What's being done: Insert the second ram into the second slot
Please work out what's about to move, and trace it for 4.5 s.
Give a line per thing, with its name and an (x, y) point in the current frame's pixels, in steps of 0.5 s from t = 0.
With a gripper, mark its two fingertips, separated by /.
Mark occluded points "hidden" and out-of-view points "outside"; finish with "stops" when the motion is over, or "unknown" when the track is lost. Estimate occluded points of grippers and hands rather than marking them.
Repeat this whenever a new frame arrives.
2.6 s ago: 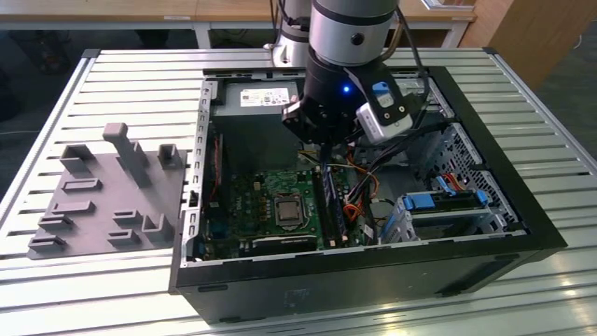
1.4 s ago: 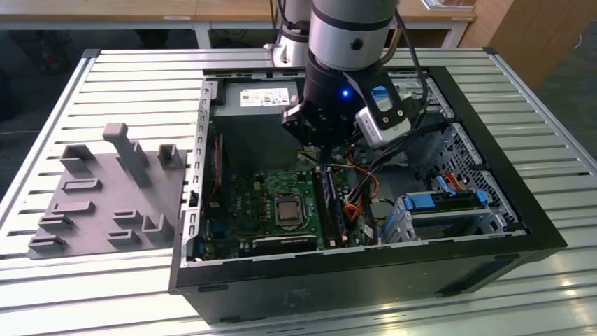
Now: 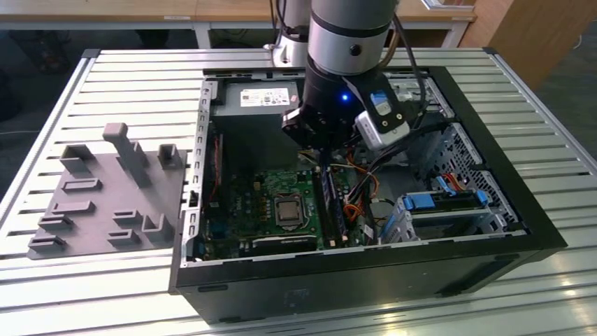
blue RAM stick: (327, 184) (327, 185) (327, 187) (327, 188) (327, 189) (327, 192) (327, 194) stops
gripper: (325, 162)/(324, 162) (324, 163)/(324, 163) (324, 164)/(324, 164) (325, 167)/(324, 167) (325, 169)/(324, 170) (324, 172)/(324, 172) stops

